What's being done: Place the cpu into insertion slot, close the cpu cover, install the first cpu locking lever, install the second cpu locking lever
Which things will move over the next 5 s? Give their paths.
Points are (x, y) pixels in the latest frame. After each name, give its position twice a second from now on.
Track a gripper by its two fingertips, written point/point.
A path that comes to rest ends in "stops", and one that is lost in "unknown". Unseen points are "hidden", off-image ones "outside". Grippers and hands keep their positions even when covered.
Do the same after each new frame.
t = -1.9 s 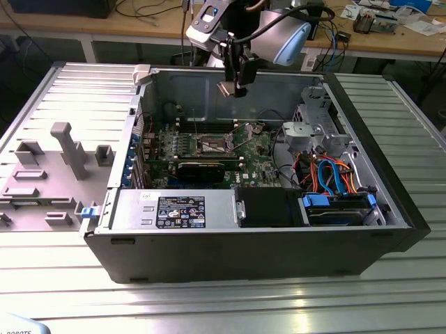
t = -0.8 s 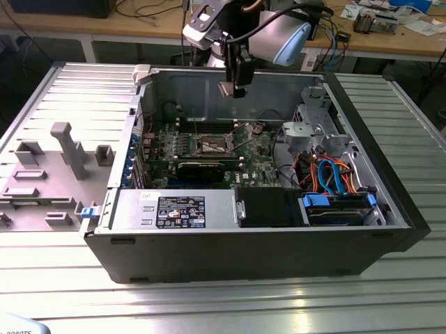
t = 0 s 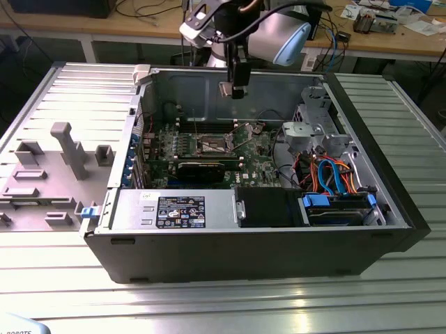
silver square CPU: (233, 89) (233, 90) (232, 90) (231, 91) (231, 92) (229, 93) (228, 95) (226, 97) stops
gripper: (236, 98)/(233, 85) (236, 98)/(233, 85) (236, 98)/(233, 85) (235, 100)/(234, 87) (232, 102)/(232, 89) (232, 105)/(231, 92) (225, 108)/(224, 95) stops

